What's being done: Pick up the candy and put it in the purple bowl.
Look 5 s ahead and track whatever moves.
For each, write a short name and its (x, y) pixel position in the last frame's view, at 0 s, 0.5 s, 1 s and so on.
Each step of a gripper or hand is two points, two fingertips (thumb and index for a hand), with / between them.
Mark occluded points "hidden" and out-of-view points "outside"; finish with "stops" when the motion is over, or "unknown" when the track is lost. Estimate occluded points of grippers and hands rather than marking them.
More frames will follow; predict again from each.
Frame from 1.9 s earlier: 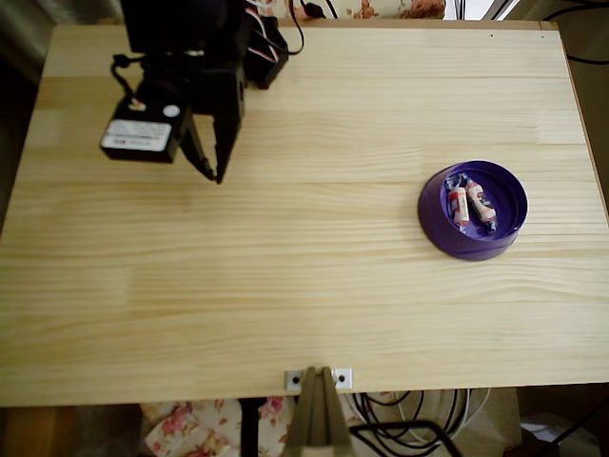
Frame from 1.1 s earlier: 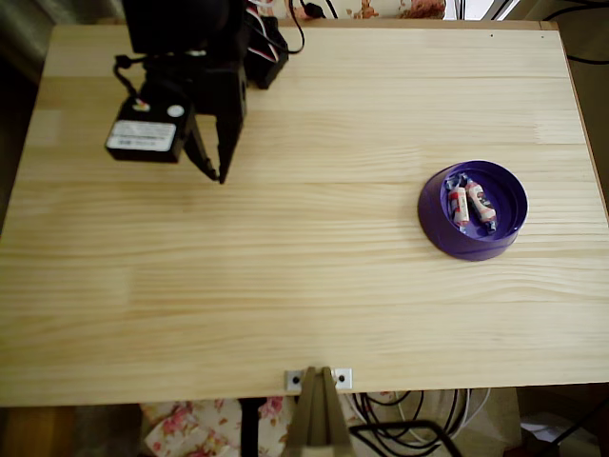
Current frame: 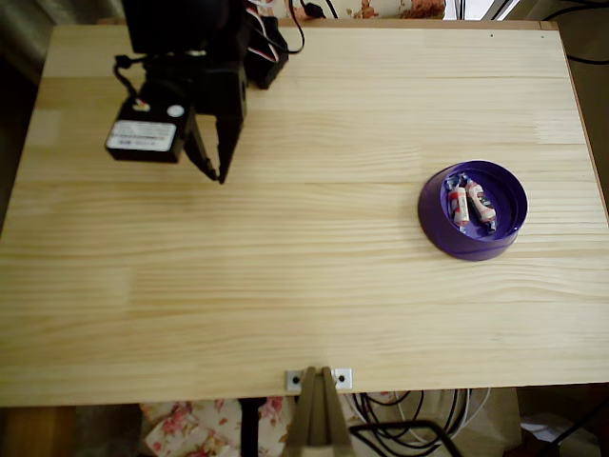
wrapped candy: hidden hidden hidden (247, 206) (244, 210) (244, 210) (268, 230) (172, 297) (145, 317) stops
human hand: outside outside outside outside outside (286, 227)/(234, 205) (287, 270)/(256, 247) (270, 268)/(191, 300) outside outside outside

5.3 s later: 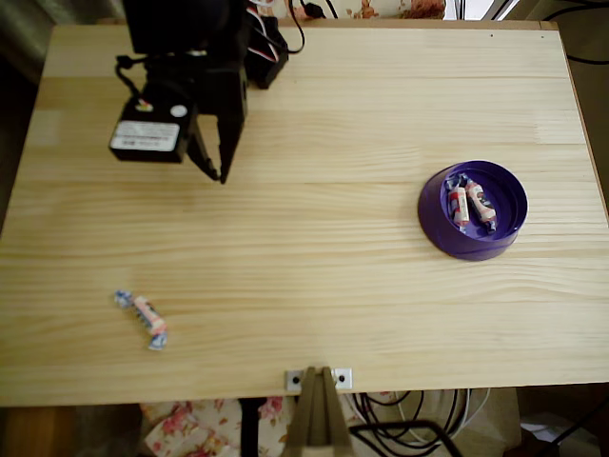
wrapped candy: (145, 317) (145, 317) (145, 317) (145, 317) (145, 317) (145, 317) (145, 317) (145, 317) (145, 317) (143, 317) (134, 309)
gripper: (222, 185)/(222, 185) (223, 185)/(223, 185) (194, 186)/(194, 186) (179, 165)/(179, 165) (176, 190)/(176, 190) (148, 257)/(148, 257) (131, 303)/(118, 311) (144, 311)/(122, 323) (155, 319)/(131, 331) (152, 309)/(129, 321) (146, 300)/(134, 305)

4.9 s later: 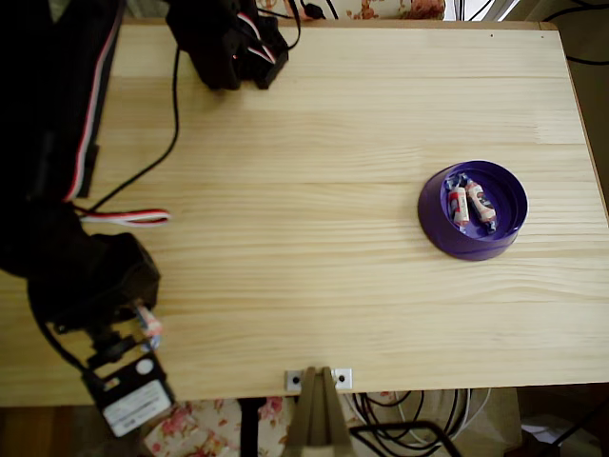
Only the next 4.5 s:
wrapped candy: (142, 318) (123, 259) (183, 179) (304, 138) (395, 151) (486, 164) (522, 173) (490, 192) stops
gripper: (149, 308)/(138, 313) (114, 260)/(100, 263) (177, 175)/(162, 179) (331, 99)/(320, 107) (426, 133)/(419, 143) (482, 162)/(476, 171) (519, 168)/(513, 177) (522, 176)/(510, 195) (433, 241)/(433, 241) (229, 262)/(229, 262)

